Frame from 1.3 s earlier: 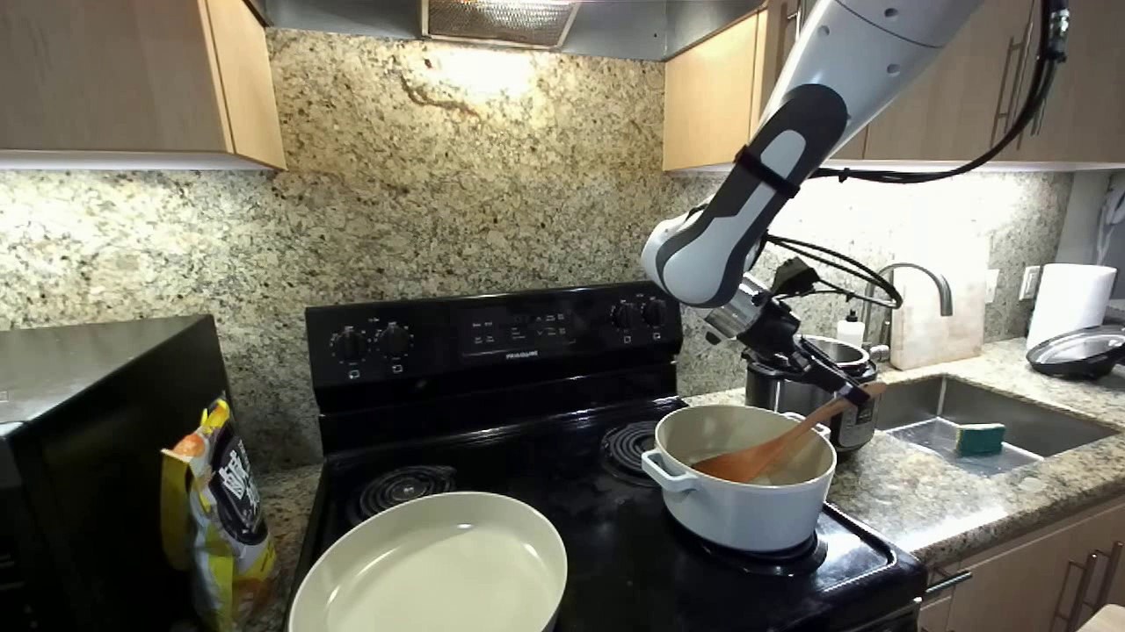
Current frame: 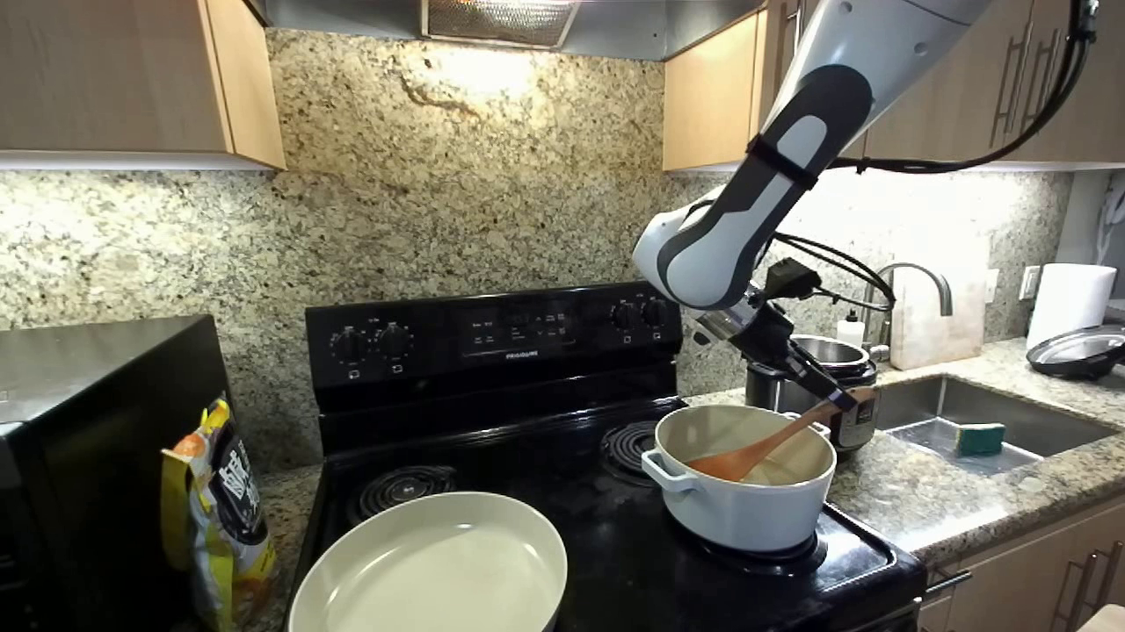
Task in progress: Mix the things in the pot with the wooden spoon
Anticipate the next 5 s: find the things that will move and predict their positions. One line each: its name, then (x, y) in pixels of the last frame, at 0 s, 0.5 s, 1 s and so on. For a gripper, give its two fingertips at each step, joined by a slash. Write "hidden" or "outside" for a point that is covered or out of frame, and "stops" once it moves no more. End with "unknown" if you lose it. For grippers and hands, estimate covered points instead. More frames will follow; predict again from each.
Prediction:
wooden spoon: (779, 437) (799, 437) (813, 437) (794, 439) (781, 443) (785, 453) stops
gripper: (844, 398)/(850, 406) (860, 397)/(864, 405) (890, 392)/(894, 400) (853, 393)/(859, 401) (853, 400)/(858, 408) (857, 425)/(861, 433) (854, 441)/(858, 452) (835, 432)/(842, 456) (829, 414)/(832, 443) (834, 394)/(829, 427) (844, 378)/(829, 414)

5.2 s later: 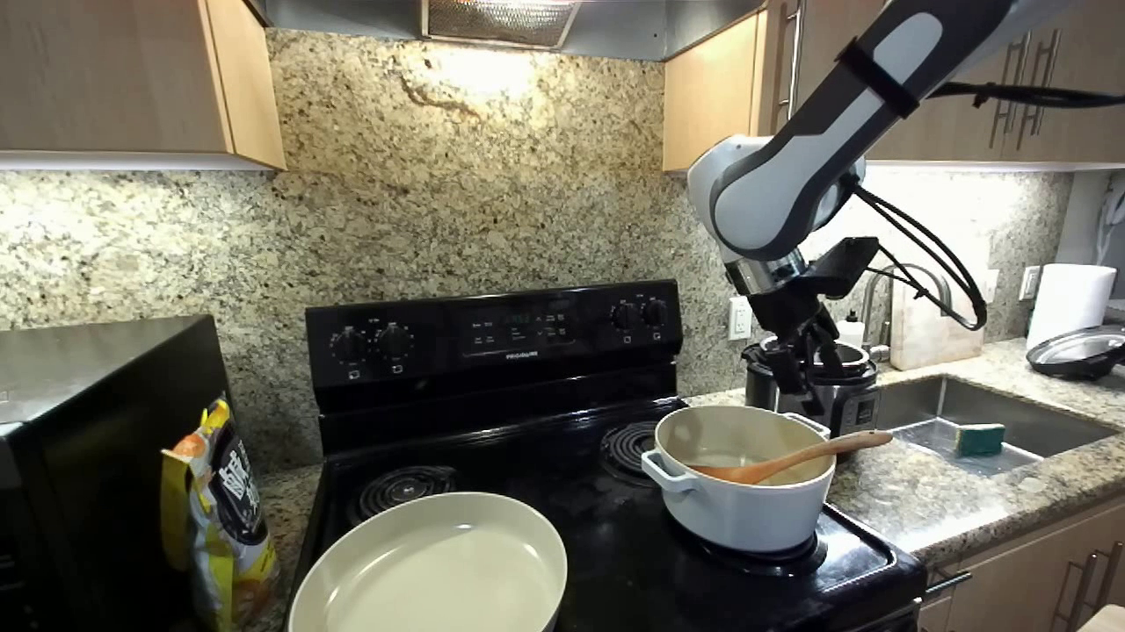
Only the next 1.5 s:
gripper: (838, 378)/(817, 413) (826, 380)/(787, 410) (824, 383)/(774, 407) (833, 354)/(781, 375)

